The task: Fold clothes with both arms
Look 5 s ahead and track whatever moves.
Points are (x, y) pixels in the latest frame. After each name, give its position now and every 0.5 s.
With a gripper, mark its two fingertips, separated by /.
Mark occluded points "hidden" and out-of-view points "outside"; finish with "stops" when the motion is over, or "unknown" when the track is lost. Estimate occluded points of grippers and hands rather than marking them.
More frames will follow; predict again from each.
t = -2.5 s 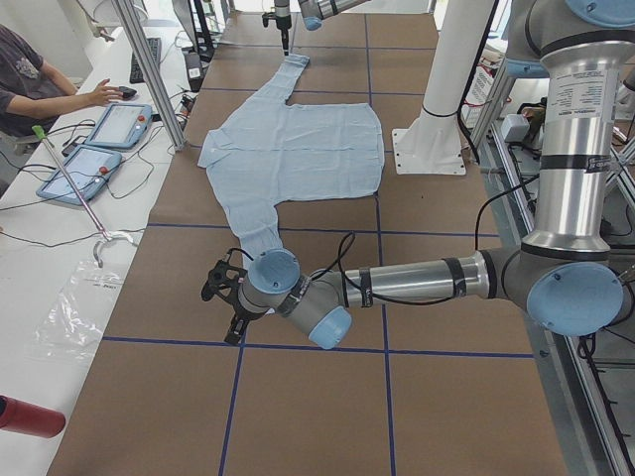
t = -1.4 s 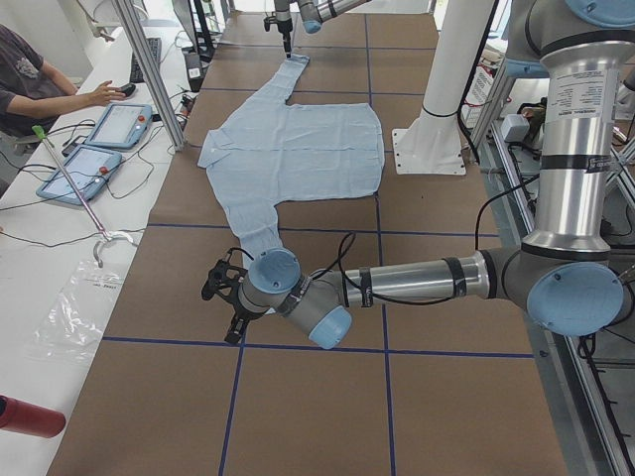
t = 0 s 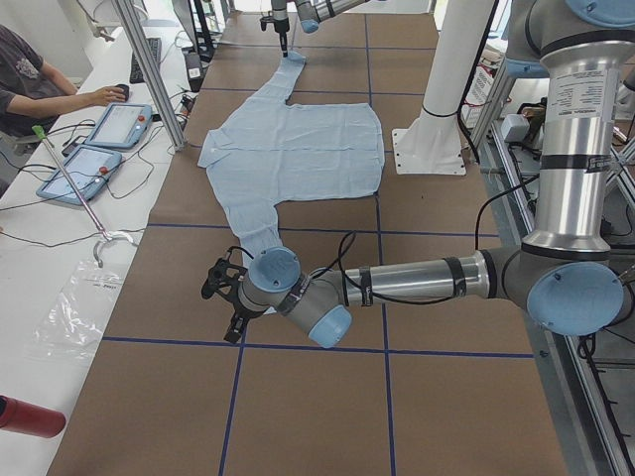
robot's left gripper: (232, 332)/(248, 300) (232, 332)/(248, 300) (232, 332)/(248, 300) (233, 332)/(249, 300) (237, 325)/(253, 295) (248, 319)/(259, 289) (242, 317)/(251, 290) (245, 315)/(253, 291) (246, 314)/(254, 292) (248, 316)/(256, 294) (250, 315)/(256, 298)
robot's right gripper: (286, 58)/(286, 58) (284, 67)/(284, 67) (279, 100)/(279, 100) (260, 125)/(260, 125) (260, 141)/(261, 141) (259, 146)/(266, 141) (265, 123)/(276, 118) (275, 102)/(285, 97) stops

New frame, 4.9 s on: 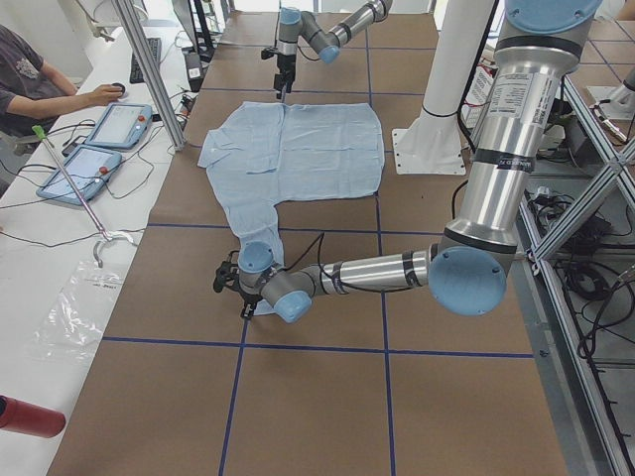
light blue shirt: (281, 168) (281, 167) (281, 166) (286, 160) (290, 155) stops
robot's left gripper: (249, 315)/(256, 297) (252, 307)/(254, 302) (249, 277)/(249, 277) (263, 193)/(263, 192) (277, 128)/(277, 127) (279, 114)/(279, 113) (281, 111)/(277, 98) (290, 111)/(285, 89) (288, 126)/(284, 104) (285, 127)/(281, 105) (283, 128)/(280, 106)
robot's right gripper: (279, 100)/(288, 94) (279, 100)/(288, 95) (280, 100)/(288, 94) (280, 91)/(287, 85) (282, 80)/(288, 74) (283, 80)/(288, 73) (285, 81)/(290, 74) (308, 96)/(314, 88) (347, 102)/(354, 95) (361, 107)/(369, 100) (362, 107)/(368, 101)

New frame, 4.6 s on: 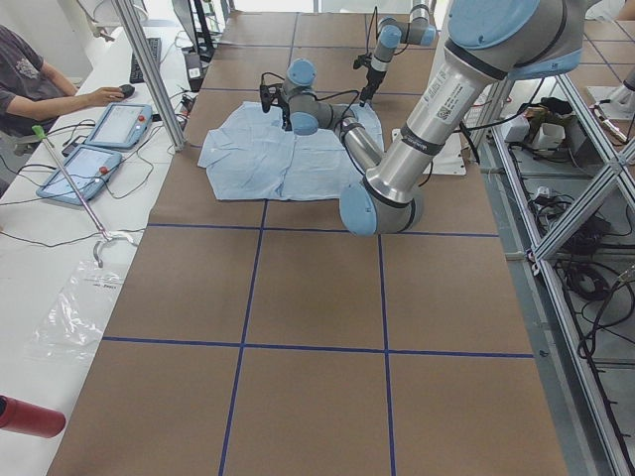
robot's left gripper: (284, 128)/(280, 105) (283, 129)/(280, 107) (284, 132)/(281, 109) (295, 144)/(291, 121) (341, 162)/(335, 141) (367, 185)/(360, 166) (379, 195)/(372, 179) (379, 195)/(373, 184) (377, 195)/(372, 185) (373, 191)/(373, 191) (372, 182)/(372, 182)

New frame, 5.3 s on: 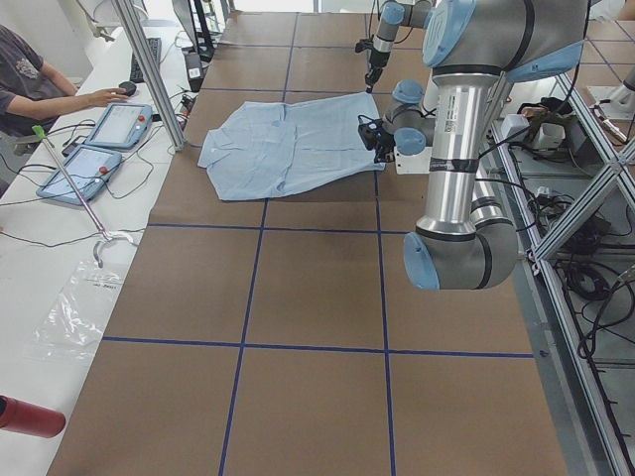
light blue shirt: (293, 147) (295, 144) (294, 144) (293, 145) (287, 147) (280, 148) (276, 150) (274, 150) stops
robot's left gripper: (376, 163)/(375, 163) (380, 145)/(380, 145) (385, 136)/(385, 136) (357, 125)/(357, 125) (324, 131)/(324, 131) (291, 144)/(291, 144) (256, 167)/(256, 166) (239, 179)/(239, 179) (233, 189)/(233, 188) (233, 193)/(233, 193) (232, 192)/(231, 187)
robot's right gripper: (368, 94)/(368, 94) (375, 83)/(375, 83) (379, 73)/(379, 73) (355, 65)/(355, 65) (323, 63)/(323, 63) (296, 68)/(296, 68) (275, 81)/(275, 81) (262, 87)/(263, 87) (257, 92)/(258, 92) (257, 96)/(257, 96) (257, 99)/(260, 97)

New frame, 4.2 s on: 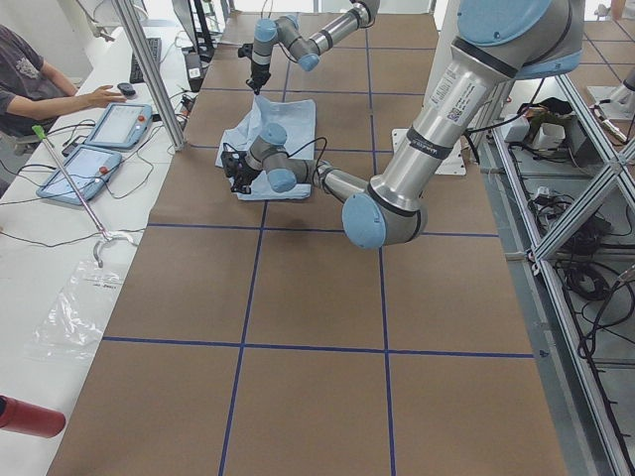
light blue shirt: (271, 151) (271, 151) (271, 151) (271, 152) (271, 152) (271, 152) (273, 151) (287, 148) (310, 142) (329, 138) (344, 134)
robot's left gripper: (233, 191)/(233, 191) (233, 193)/(233, 192) (231, 190)/(229, 179) (231, 185)/(229, 169) (231, 185)/(229, 169) (231, 185)/(229, 170) (231, 185)/(229, 169) (231, 184)/(229, 168) (238, 171)/(237, 155) (267, 161)/(264, 143) (301, 168)/(296, 151)
robot's right gripper: (257, 95)/(257, 95) (258, 97)/(258, 97) (259, 98)/(266, 93) (284, 99)/(297, 92) (296, 103)/(306, 98) (301, 106)/(308, 102) (313, 103)/(313, 103) (340, 103)/(340, 103) (392, 106)/(392, 106) (422, 111)/(426, 104) (387, 107)/(397, 96)

